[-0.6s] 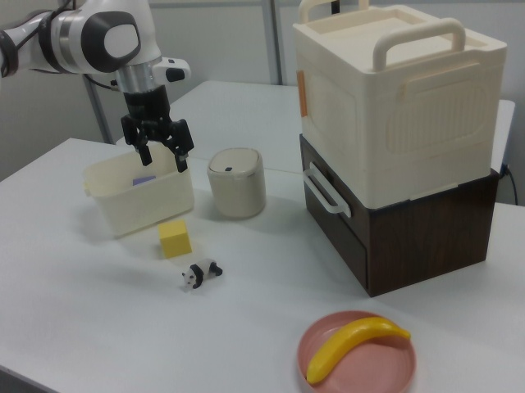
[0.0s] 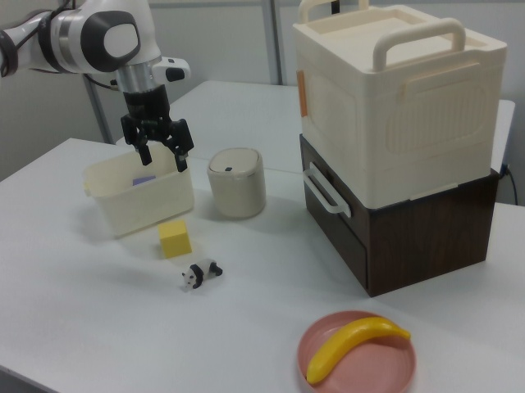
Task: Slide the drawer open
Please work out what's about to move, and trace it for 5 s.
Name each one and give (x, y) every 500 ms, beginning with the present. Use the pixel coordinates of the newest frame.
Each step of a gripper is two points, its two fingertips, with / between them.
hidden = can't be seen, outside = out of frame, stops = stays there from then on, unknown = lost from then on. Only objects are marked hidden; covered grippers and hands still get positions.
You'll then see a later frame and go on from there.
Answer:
wooden drawer with white handle: (367, 188) (367, 188) (367, 188) (367, 188) (365, 188) (361, 190) (356, 192) (335, 196) (306, 203) (297, 205) (294, 205)
large cream box with handles: (396, 102) (396, 102) (396, 102) (396, 102) (396, 102) (396, 102) (396, 102) (392, 103) (386, 103) stops
black robot gripper: (147, 165)/(182, 171) (169, 175)/(208, 178) (191, 185)/(233, 185) (232, 193)/(273, 186) (254, 200)/(295, 188) (258, 207)/(299, 193) (263, 213)/(303, 198) (243, 216)/(284, 202) (209, 214)/(251, 202) (192, 202)/(236, 192) (172, 184)/(211, 181)

